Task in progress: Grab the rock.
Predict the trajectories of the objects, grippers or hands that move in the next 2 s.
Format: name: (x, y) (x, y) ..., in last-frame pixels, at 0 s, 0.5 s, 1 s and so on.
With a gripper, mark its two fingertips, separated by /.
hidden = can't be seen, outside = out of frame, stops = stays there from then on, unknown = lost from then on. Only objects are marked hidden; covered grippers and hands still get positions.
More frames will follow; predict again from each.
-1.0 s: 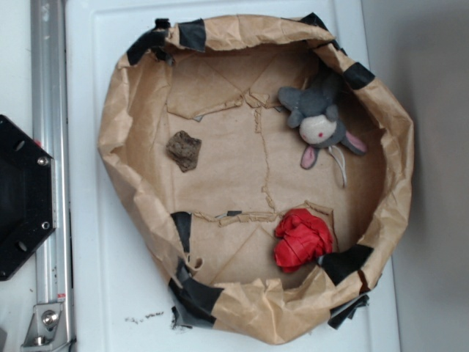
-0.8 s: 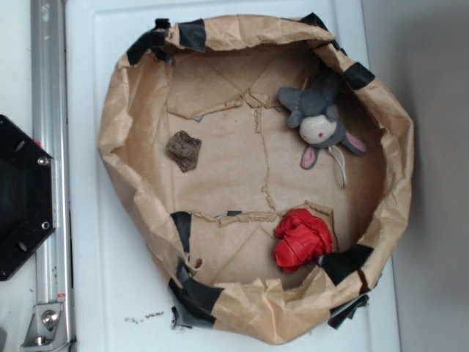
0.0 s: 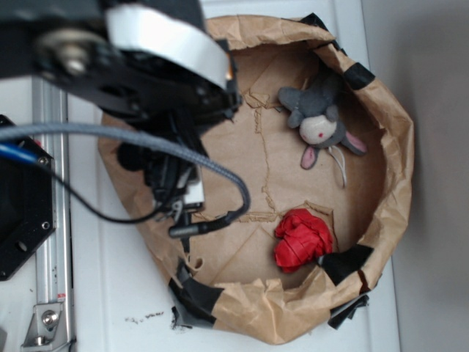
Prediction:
black robot gripper: (174, 103)/(183, 192) (182, 108)/(188, 191) (186, 109)/(192, 183) (183, 135)/(186, 167) (174, 138)/(178, 170)

